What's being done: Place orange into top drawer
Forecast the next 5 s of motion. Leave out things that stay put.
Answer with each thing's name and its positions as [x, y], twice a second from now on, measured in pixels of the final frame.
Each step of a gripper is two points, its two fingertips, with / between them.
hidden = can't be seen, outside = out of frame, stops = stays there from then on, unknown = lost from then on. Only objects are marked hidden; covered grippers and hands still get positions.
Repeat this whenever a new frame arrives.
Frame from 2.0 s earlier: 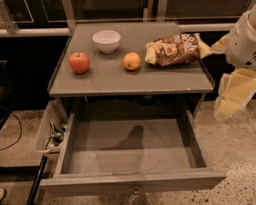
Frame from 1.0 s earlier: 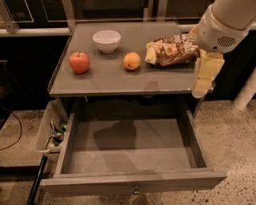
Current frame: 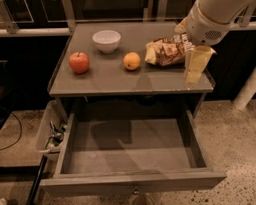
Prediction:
robot gripper: [175, 30]/[189, 86] [171, 28]/[182, 84] [169, 26]/[176, 79] [166, 34]/[168, 79] [165, 34]/[166, 80] [150, 34]/[150, 77] [136, 34]/[137, 73] [134, 40]/[134, 75] [132, 43]/[132, 75] [131, 47]/[130, 75] [129, 49]/[128, 73]

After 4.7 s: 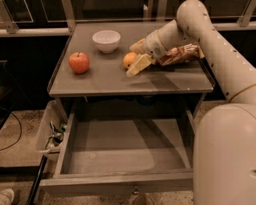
orange: [132, 61] [131, 62] [131, 62] [131, 63] [138, 65] [148, 69] [154, 85] [157, 108] [155, 117] [148, 124] [143, 131]
robot gripper: [130, 48]/[129, 75] [129, 50]/[128, 72] [127, 52]/[126, 69] [127, 54]/[126, 69] [134, 55]/[134, 72] [144, 58]/[143, 76] [151, 72]/[149, 93] [153, 95]/[150, 116] [151, 105]/[148, 126] [145, 112]/[141, 131] [140, 119]/[136, 138]

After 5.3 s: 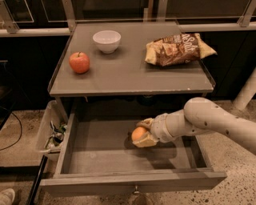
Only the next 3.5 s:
orange: [140, 136] [138, 139] [137, 141] [136, 142] [136, 143] [139, 144] stops
robot gripper: [137, 125]/[134, 143] [134, 128]/[131, 146] [133, 130]/[131, 148] [133, 131]/[131, 150] [133, 133]/[131, 152] [139, 122]/[135, 159] [144, 117]/[140, 162] [153, 112]/[152, 160]

